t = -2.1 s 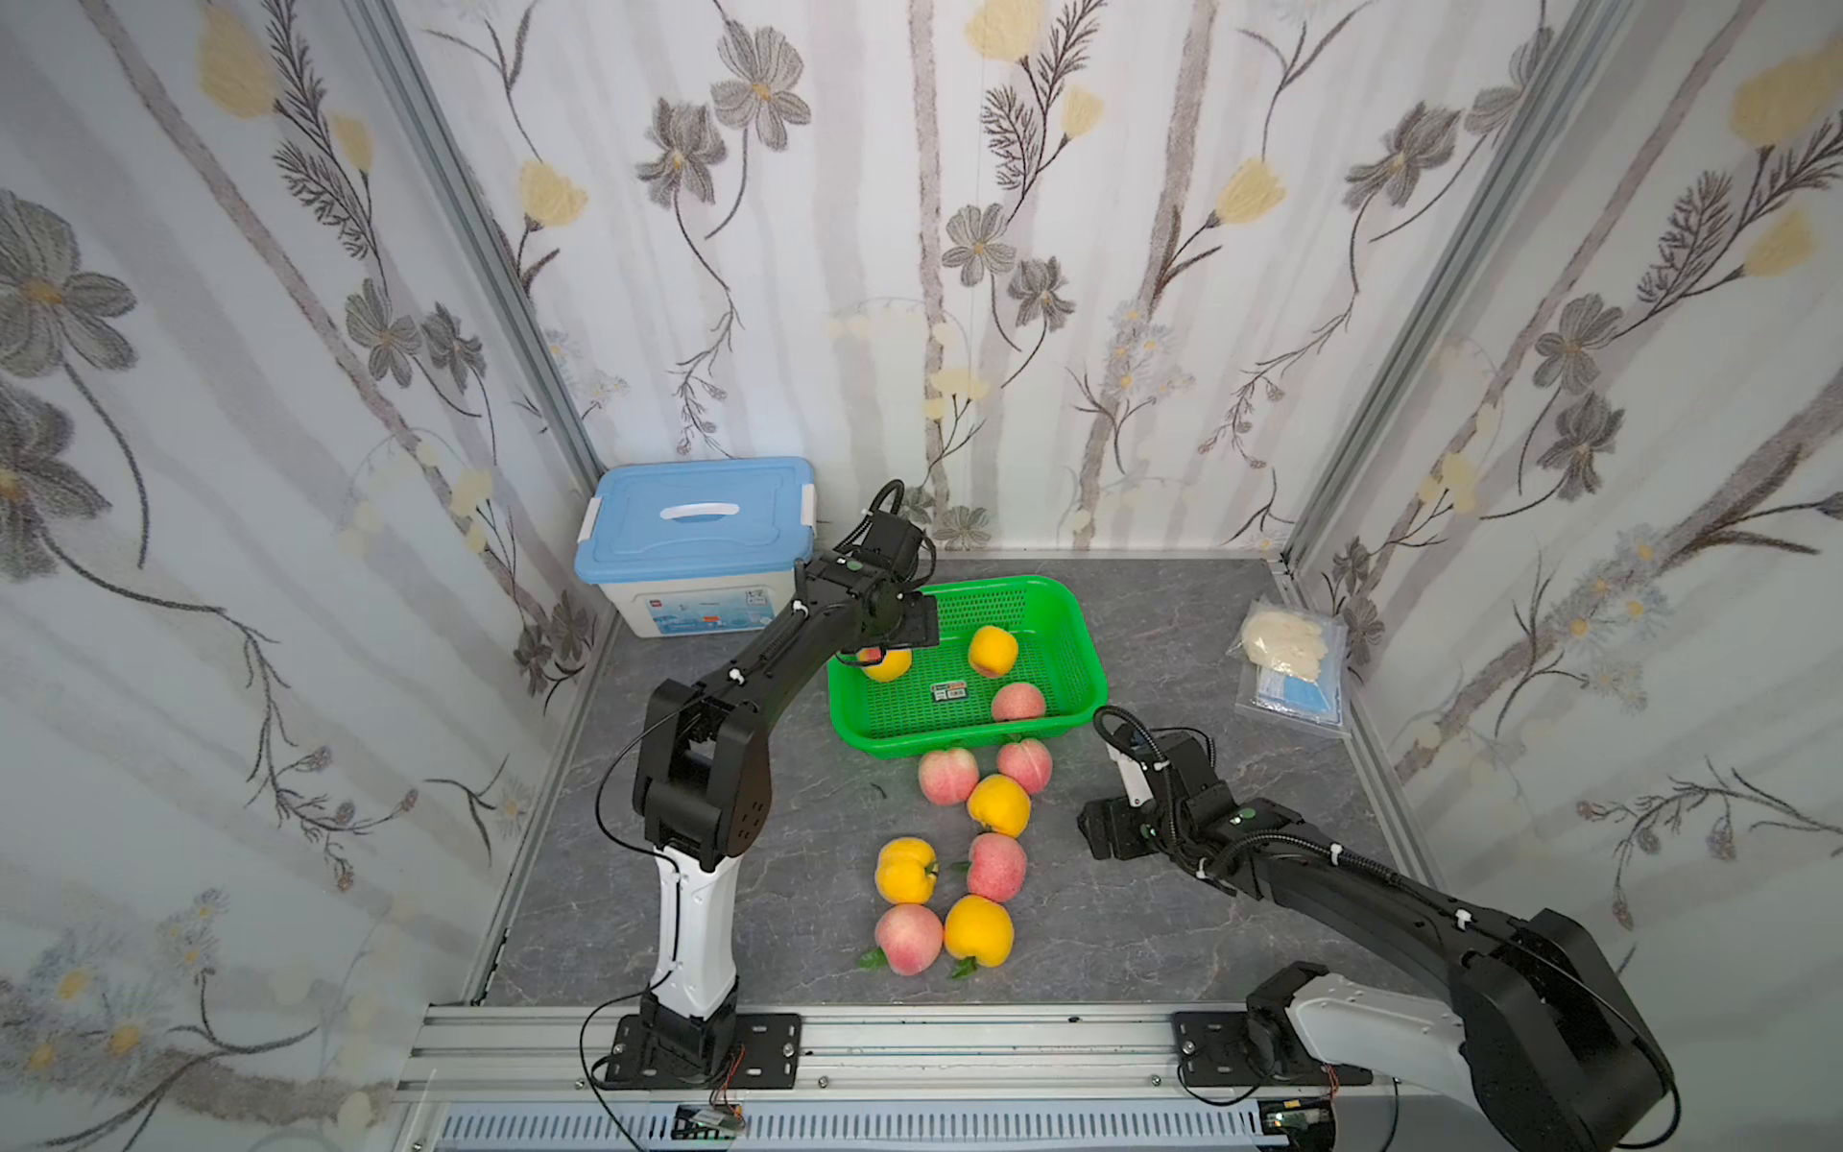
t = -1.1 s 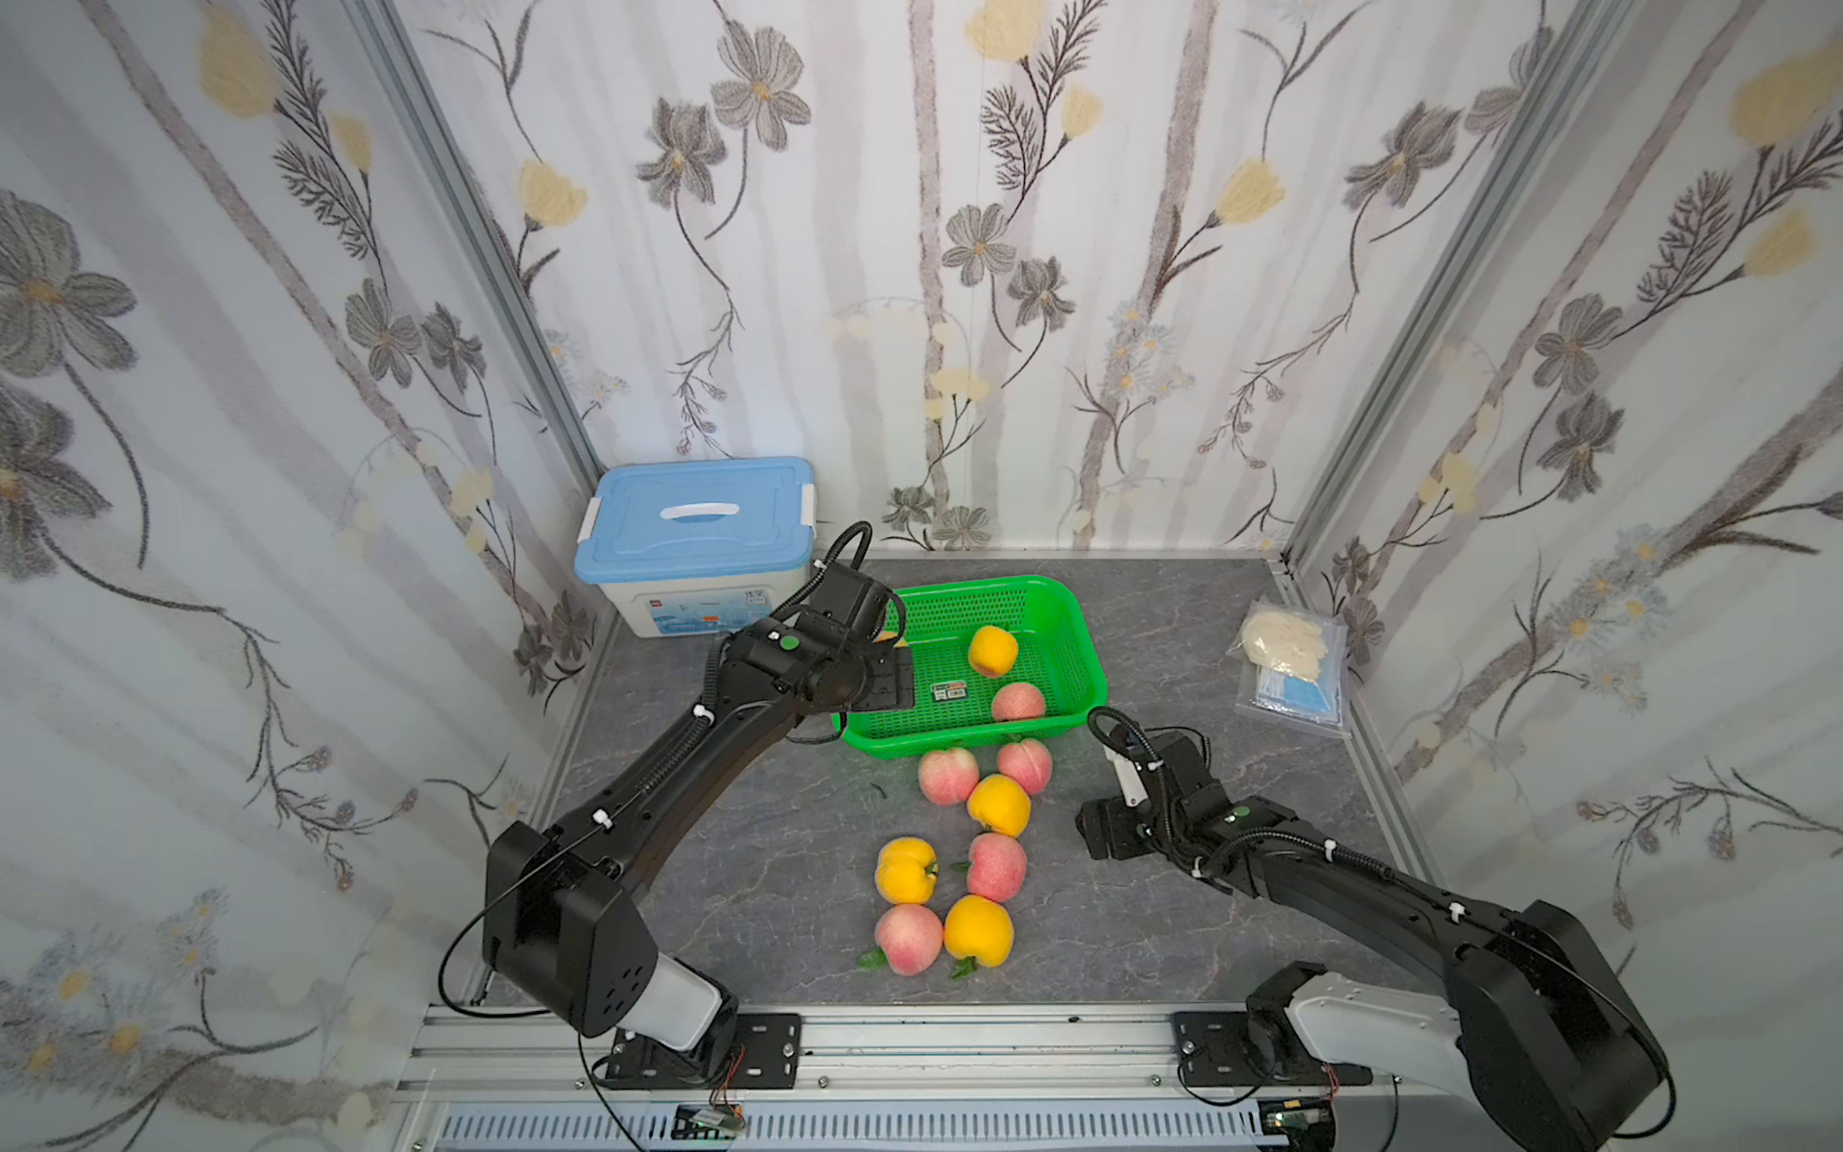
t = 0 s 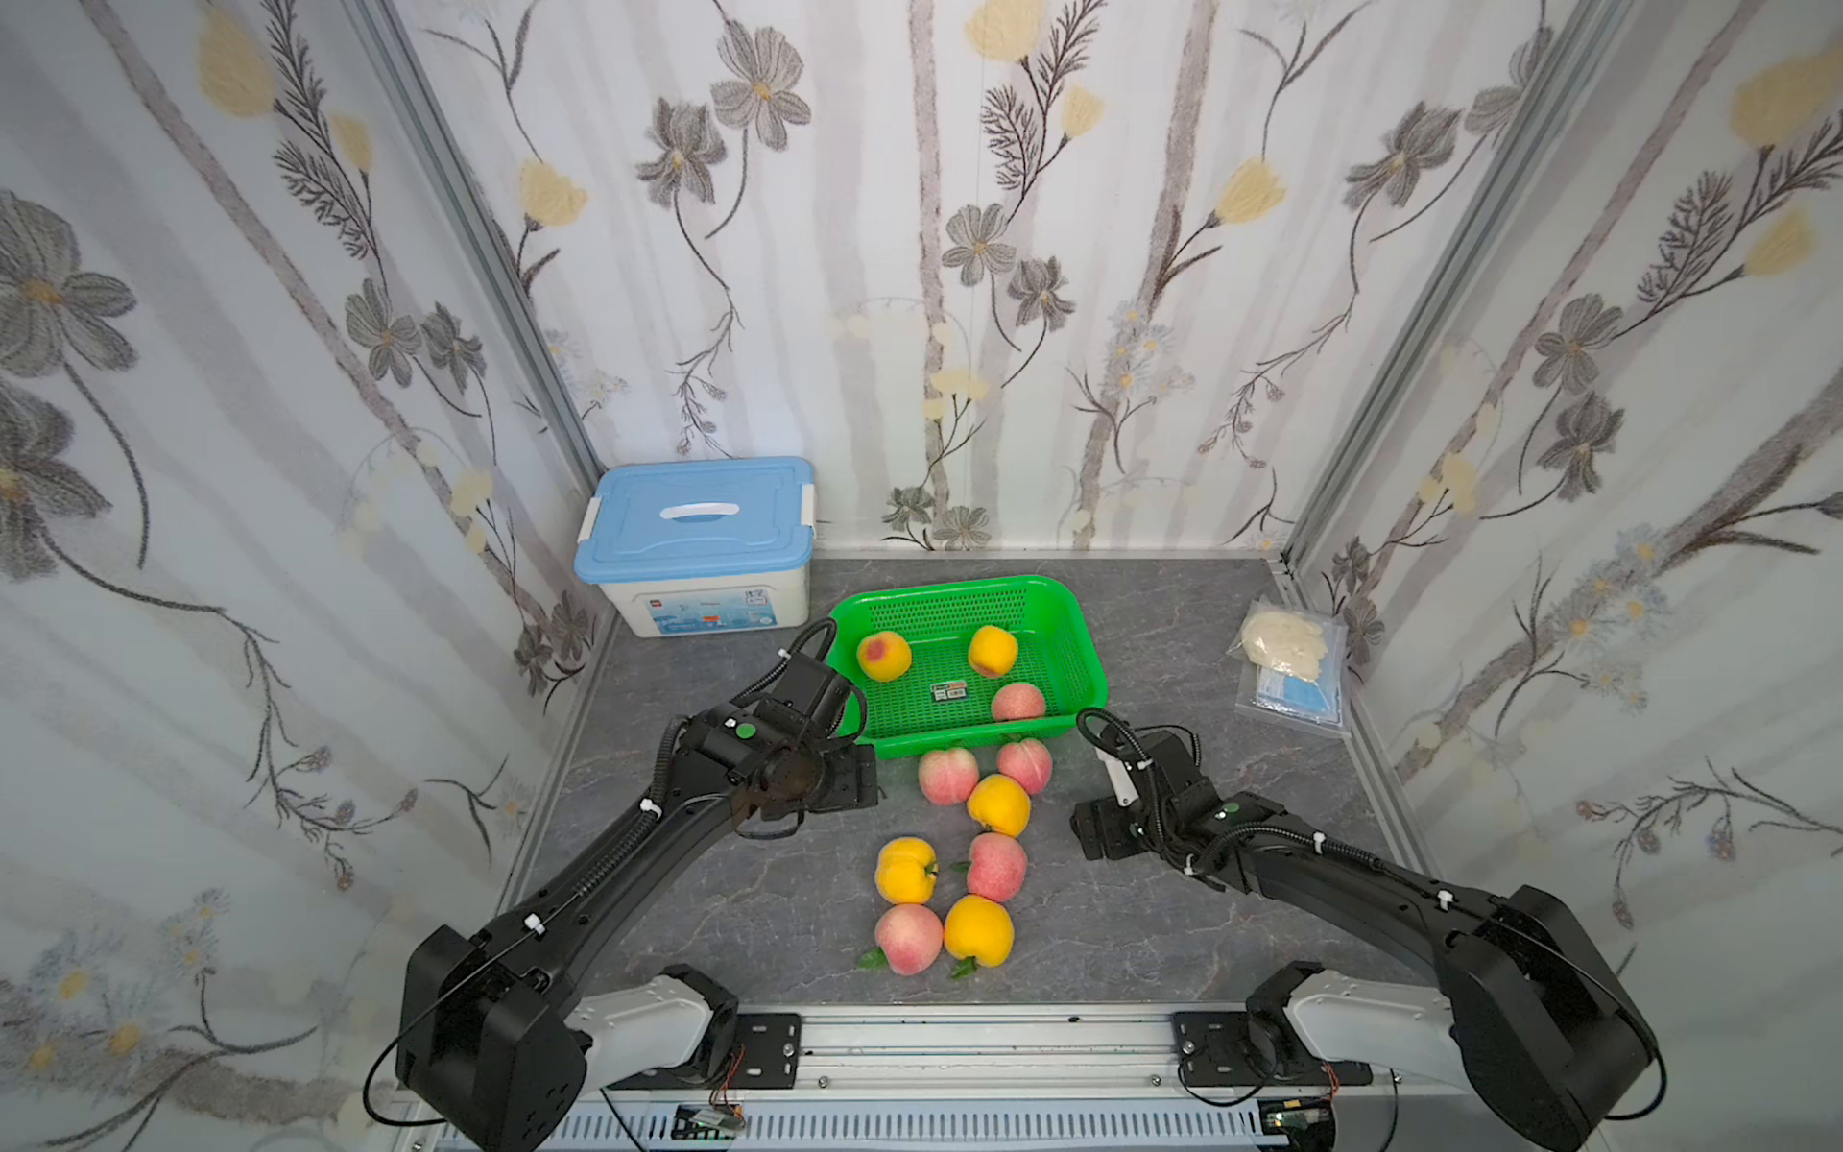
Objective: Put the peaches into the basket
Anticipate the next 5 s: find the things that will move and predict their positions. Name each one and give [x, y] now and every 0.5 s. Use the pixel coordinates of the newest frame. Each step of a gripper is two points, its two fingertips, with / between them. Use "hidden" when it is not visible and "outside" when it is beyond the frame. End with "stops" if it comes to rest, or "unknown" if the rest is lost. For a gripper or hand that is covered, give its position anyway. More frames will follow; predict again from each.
yellow peach: [907, 870] [907, 870] [907, 870] [905, 871] [901, 876] [901, 873] [901, 870] [904, 858] [907, 838] [913, 795] [916, 745]
left gripper: [864, 806]/[870, 766] [876, 839]/[890, 799] [891, 868]/[919, 836] [889, 879]/[926, 859] [881, 881]/[924, 867] [881, 878]/[924, 864] [881, 876]/[924, 858] [884, 864]/[927, 847] [887, 844]/[930, 827] [893, 804]/[936, 786] [896, 752]/[939, 738]

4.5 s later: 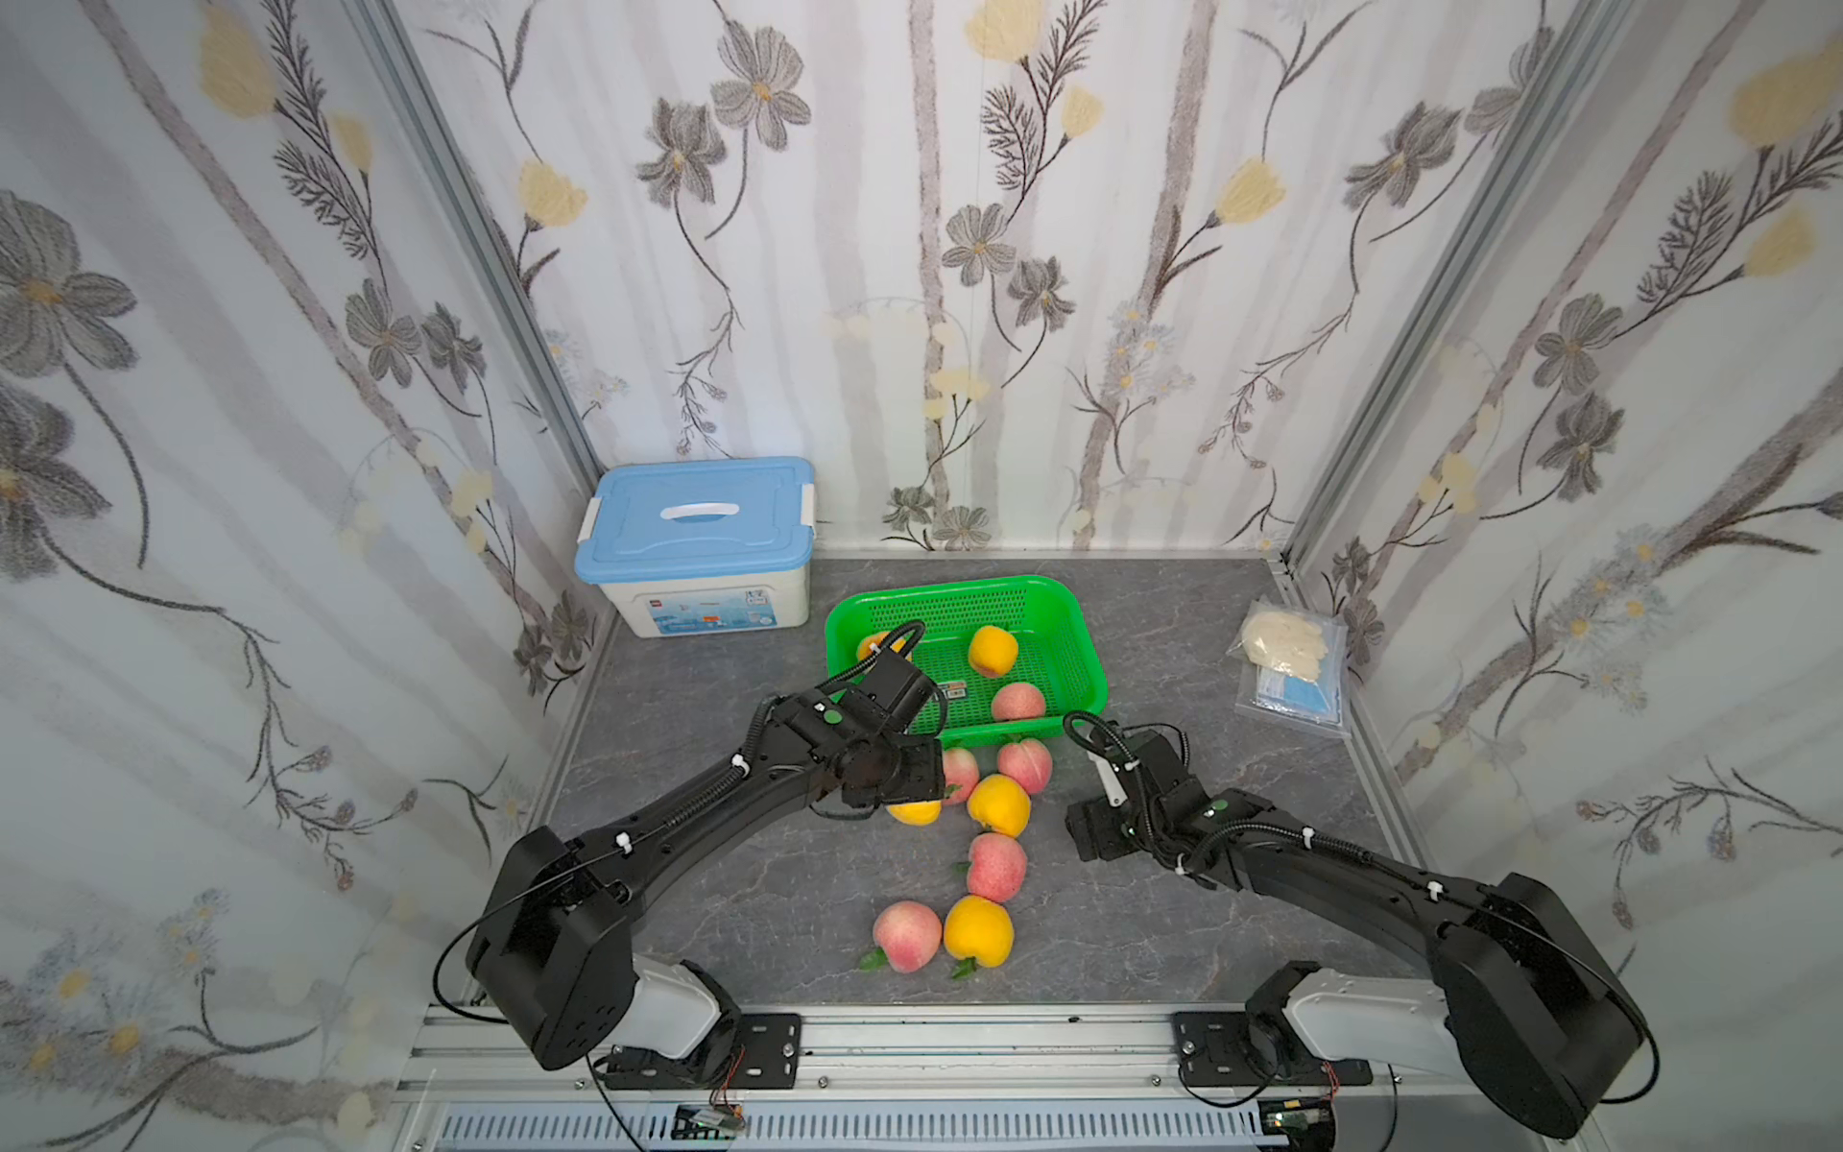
yellow peach: [913, 795] [916, 745] [918, 704] [916, 698] [902, 692] [890, 694] stops
left gripper: [893, 804]/[936, 786] [896, 752]/[939, 738] [898, 710]/[941, 699] [896, 701]/[939, 692] [882, 695]/[927, 687] stops

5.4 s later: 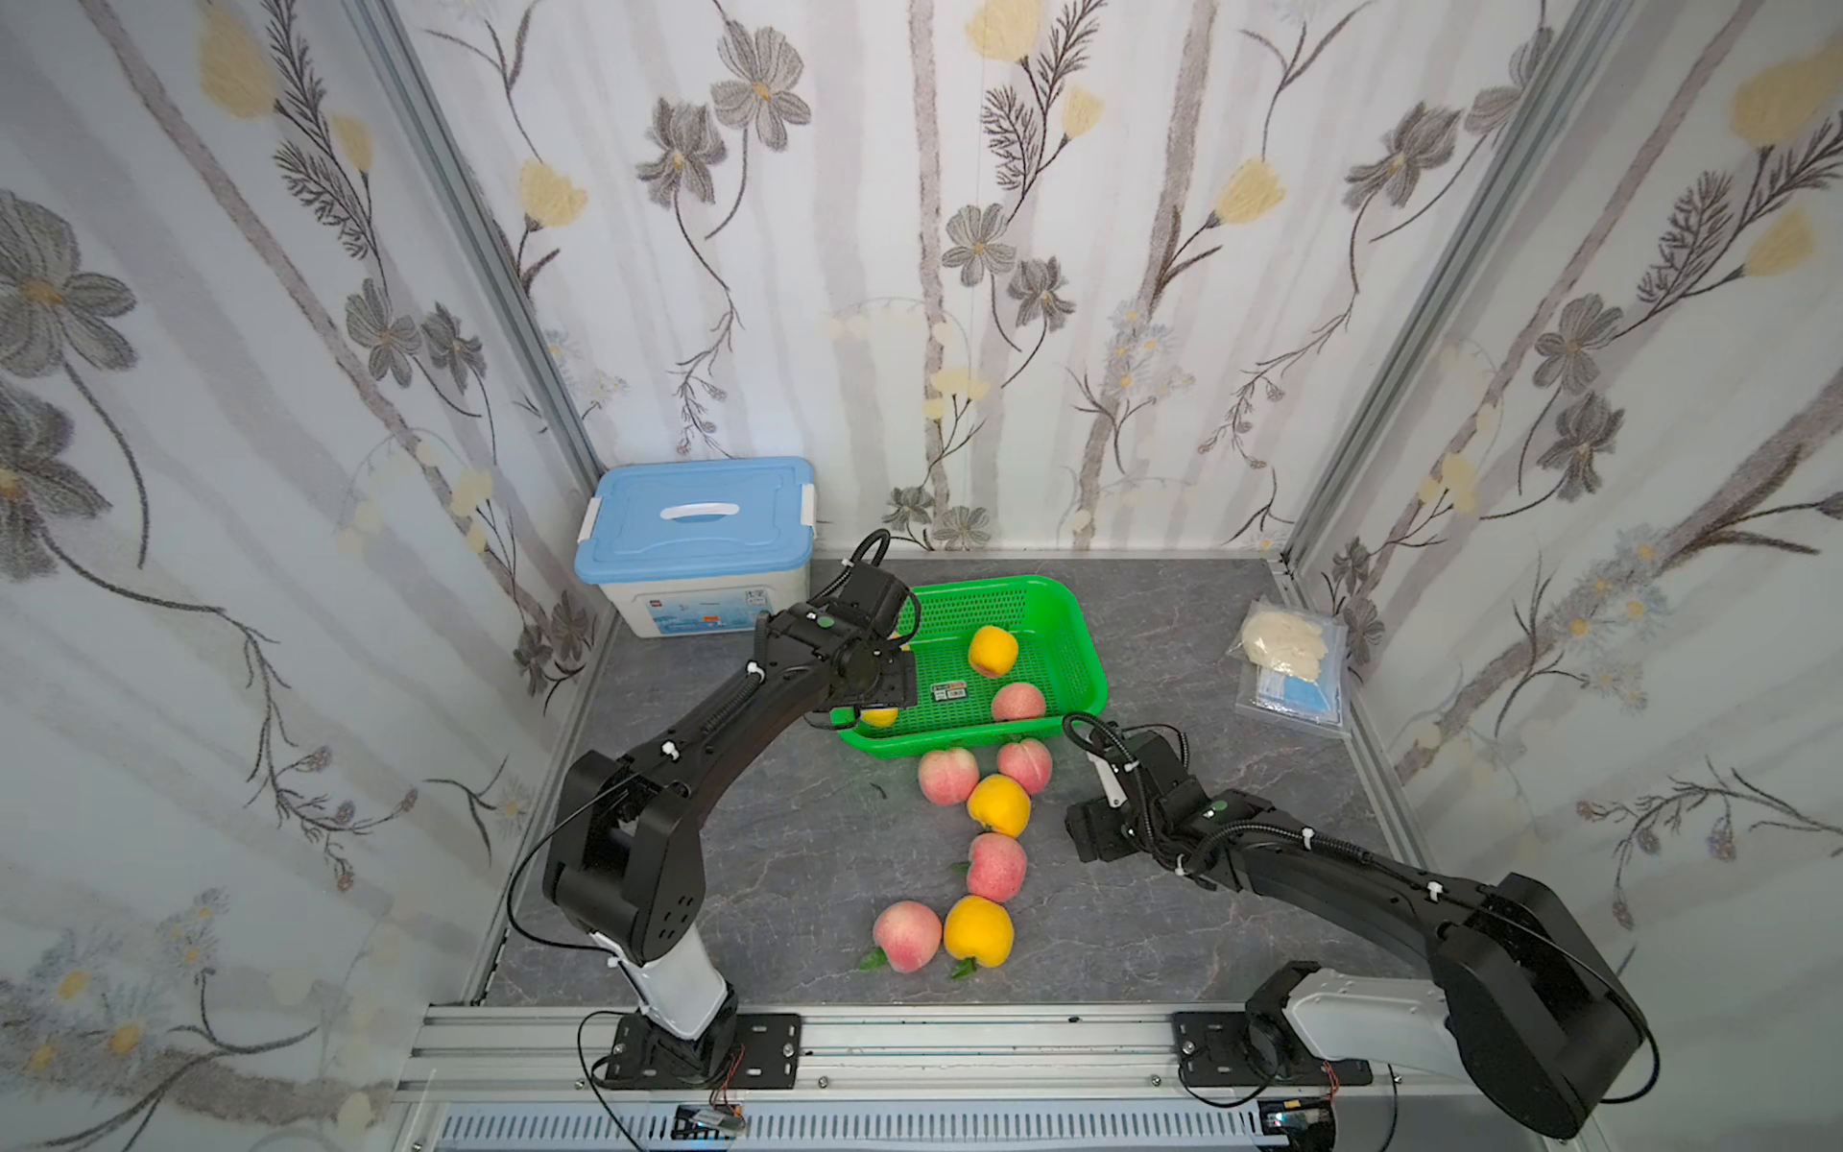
left gripper: [864, 708]/[910, 700] [845, 754]/[878, 737] [830, 800]/[854, 774] stops
right gripper: [1083, 855]/[1068, 815] [1087, 860]/[1072, 820] [1082, 873]/[1063, 833] [1071, 904]/[1042, 867] [1028, 945]/[995, 908] [974, 977]/[938, 938] [936, 991]/[899, 951] [919, 995]/[882, 953] [910, 994]/[874, 951] stops

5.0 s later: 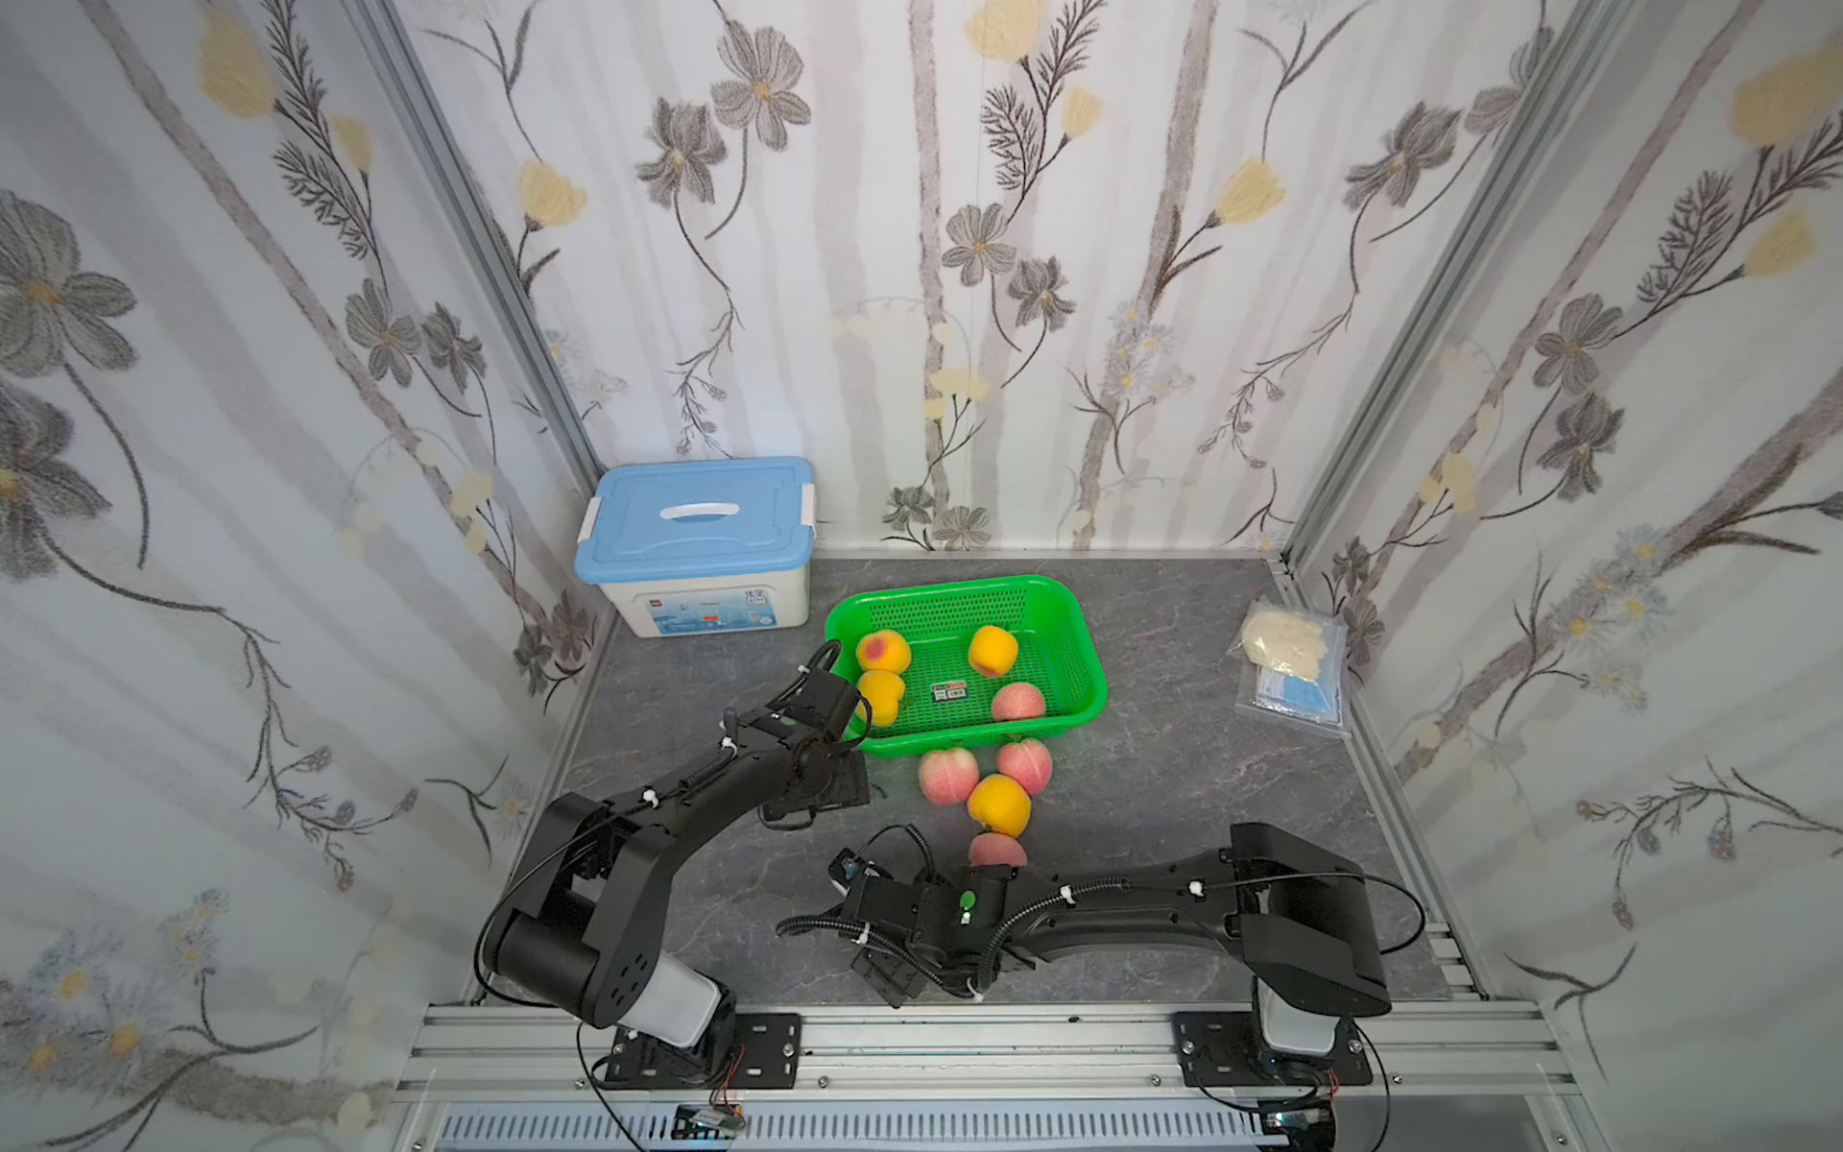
pink peach with leaf: hidden hidden hidden hidden hidden [953, 850] [985, 789] [1019, 726] [1019, 685] [1023, 674] [1027, 662]
right gripper: [898, 988]/[861, 948] [896, 985]/[861, 948] [896, 980]/[864, 945] [896, 979]/[864, 945] [928, 945]/[894, 910] [962, 908]/[926, 873] [1008, 838]/[973, 804] [1034, 772]/[1002, 737] [1028, 720]/[996, 694] [1033, 702]/[1002, 680] [1038, 684]/[1008, 665]

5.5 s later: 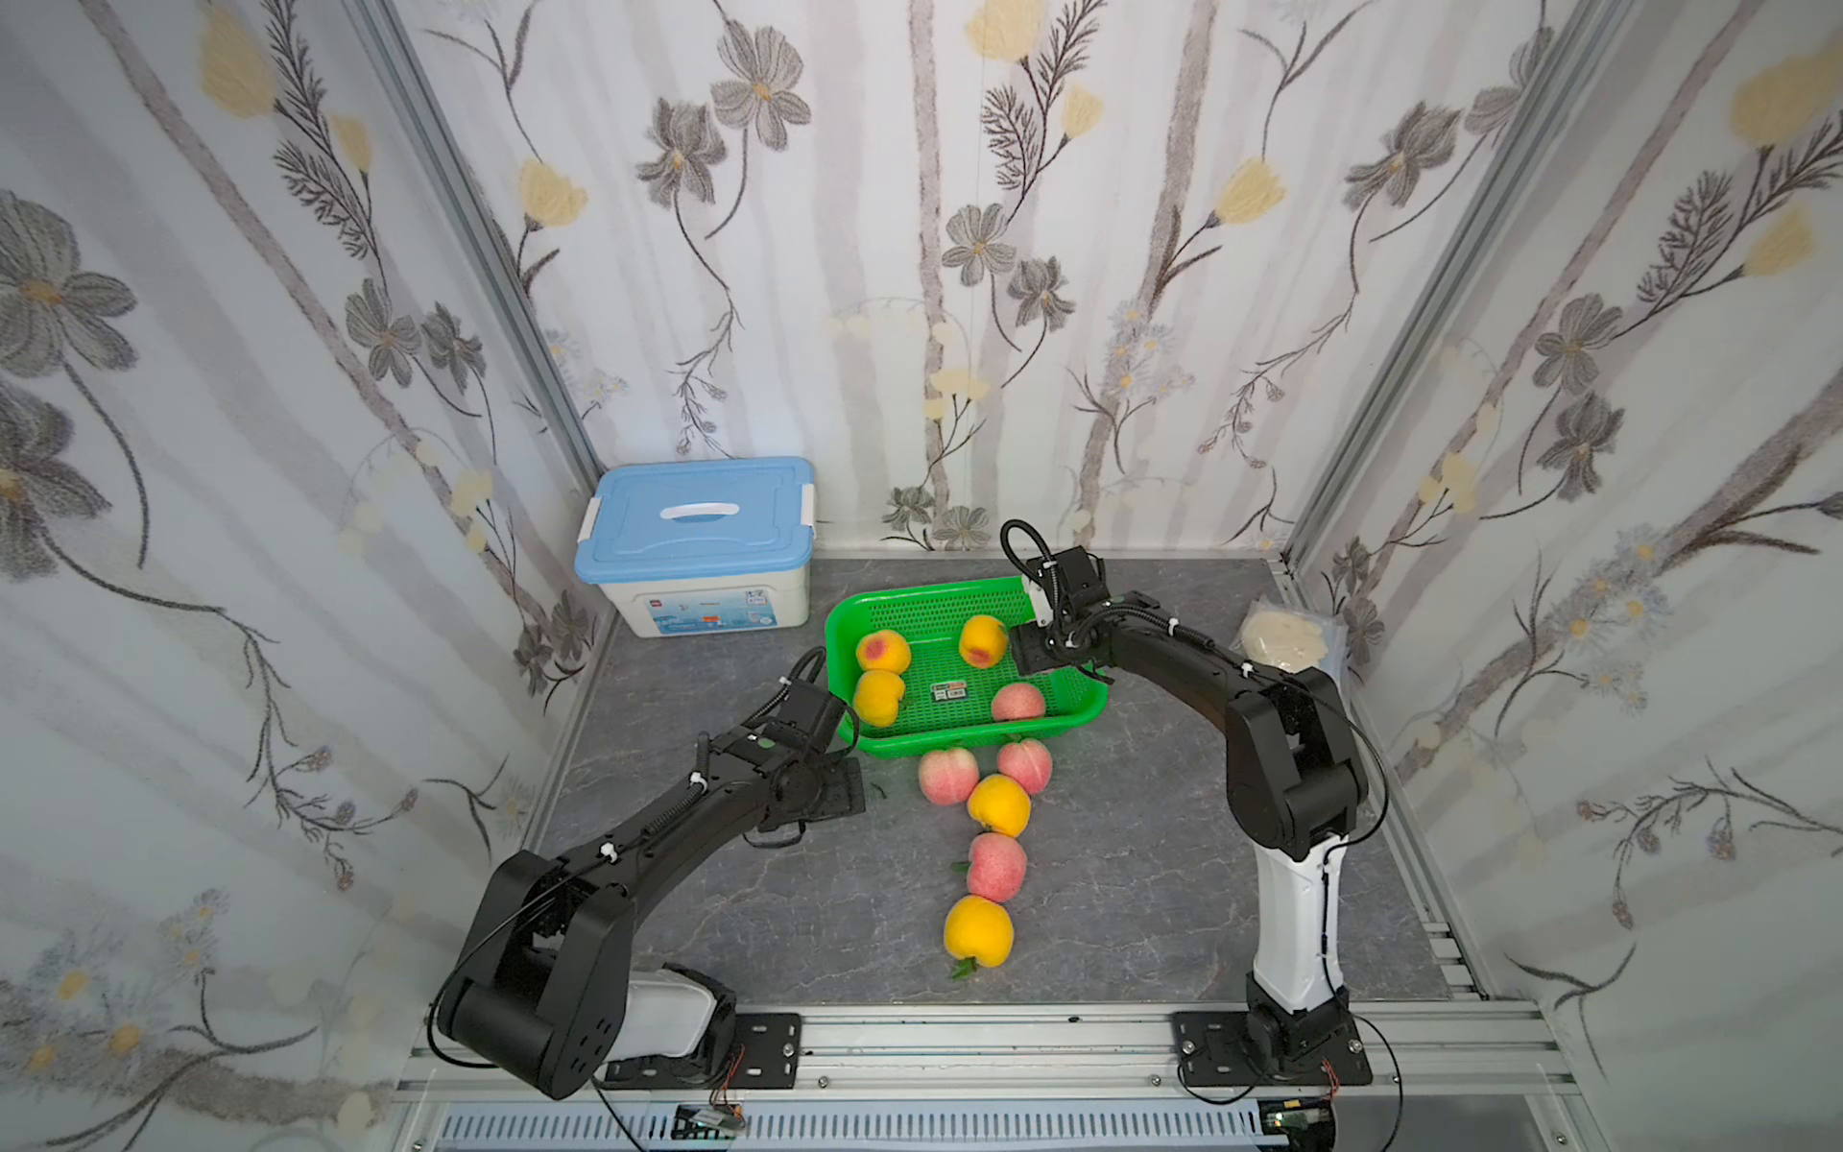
left gripper: [835, 818]/[861, 795] [835, 818]/[861, 795] [835, 818]/[861, 795] [837, 816]/[863, 793] [838, 815]/[864, 792] [845, 831]/[864, 801] [855, 844]/[870, 806] [881, 854]/[885, 814] [897, 865]/[894, 820] [906, 839]/[901, 793] [928, 809]/[922, 763]
right gripper: [1042, 665]/[1014, 651] [1045, 665]/[1012, 651] [1048, 665]/[1011, 651] [1050, 670]/[1015, 651] [1072, 708]/[1051, 676] [1105, 770]/[1092, 731] [1123, 821]/[1112, 778] [1126, 839]/[1114, 795] stops

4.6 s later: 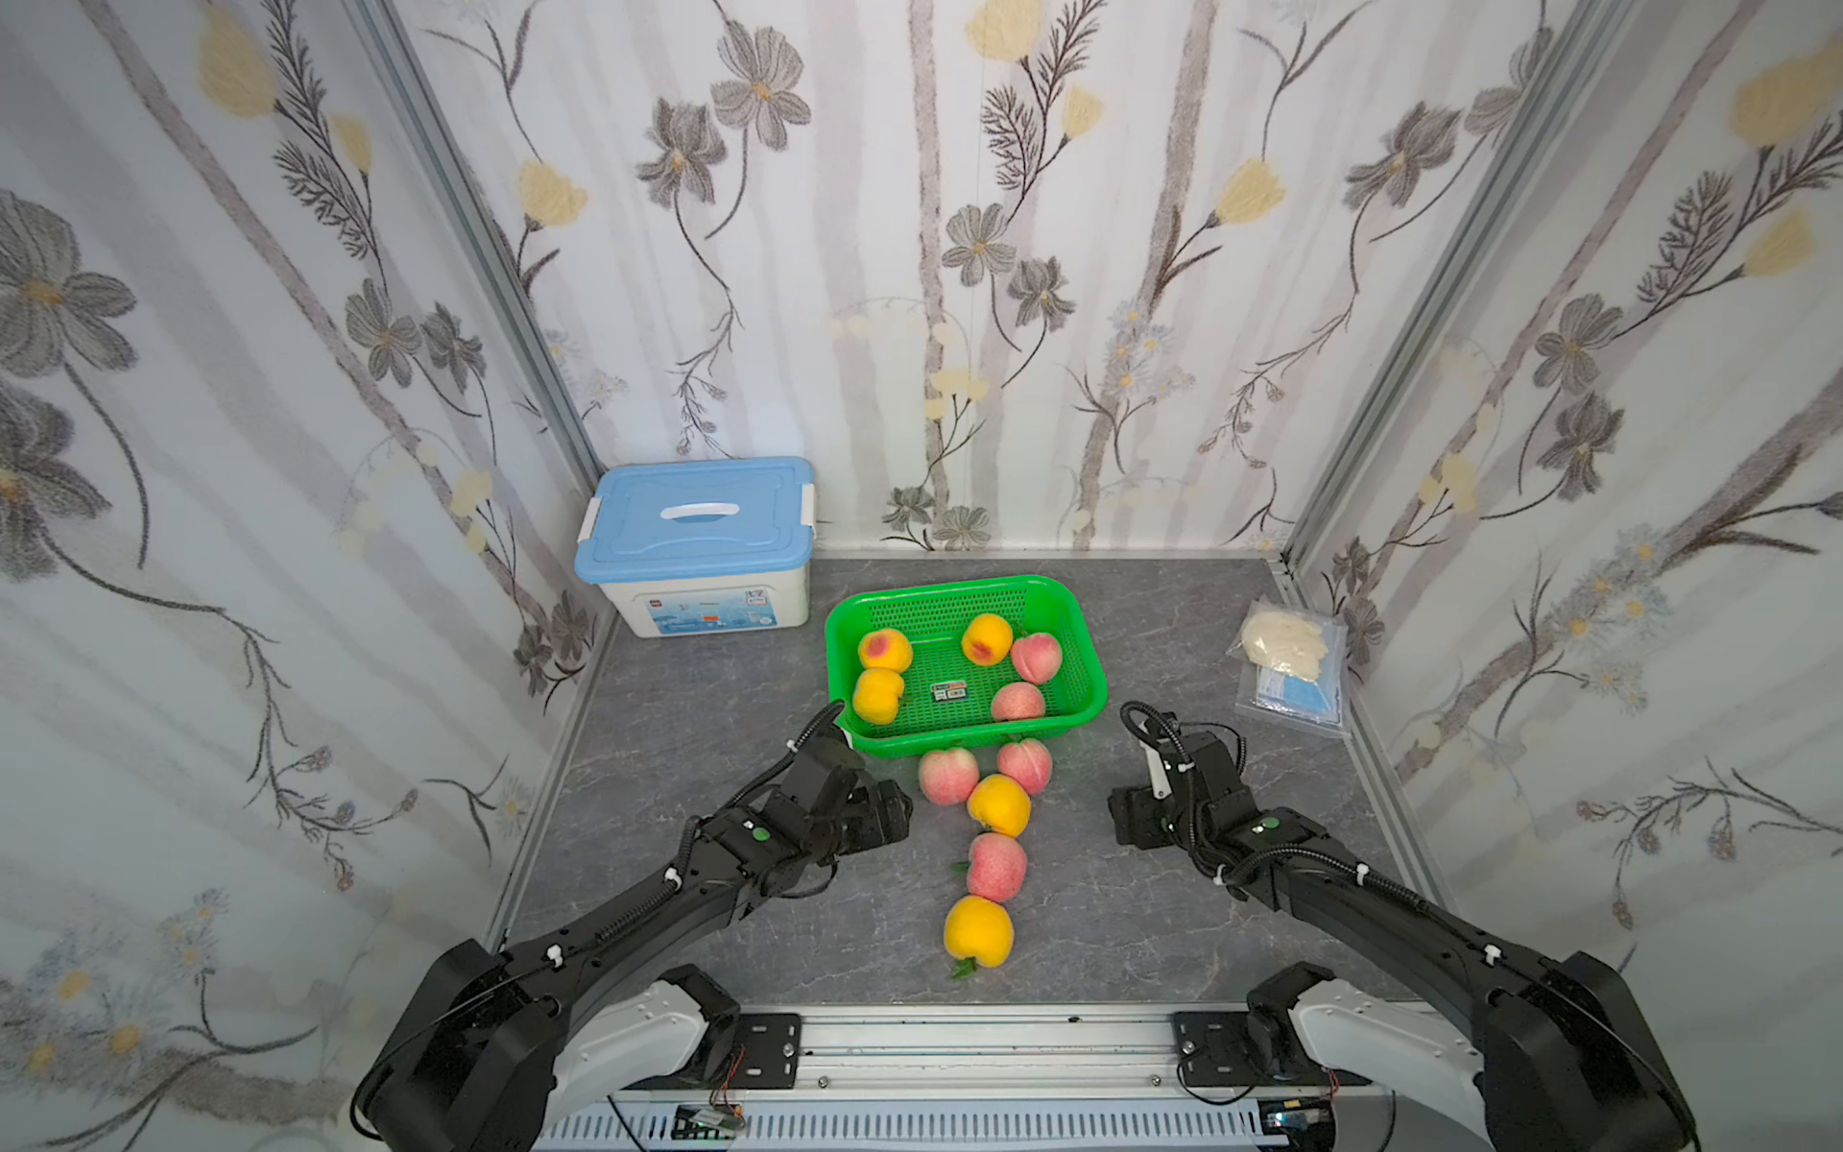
pink peach: [947, 775] [947, 775] [947, 775] [947, 775] [950, 777] [947, 774] [943, 770] [939, 763] [933, 780] [930, 778] [913, 755]
yellow peach: [988, 639] [988, 639] [988, 639] [988, 639] [988, 639] [988, 639] [988, 639] [988, 639] [971, 642] [956, 668] [962, 662]
left gripper: [907, 835]/[901, 789] [931, 806]/[926, 759] [946, 795]/[946, 749] [958, 795]/[961, 749] [959, 794]/[956, 751] [956, 791]/[953, 748] [951, 787]/[948, 744] [947, 783]/[945, 740] [939, 804]/[939, 755] [936, 804]/[933, 752] [919, 783]/[916, 732]

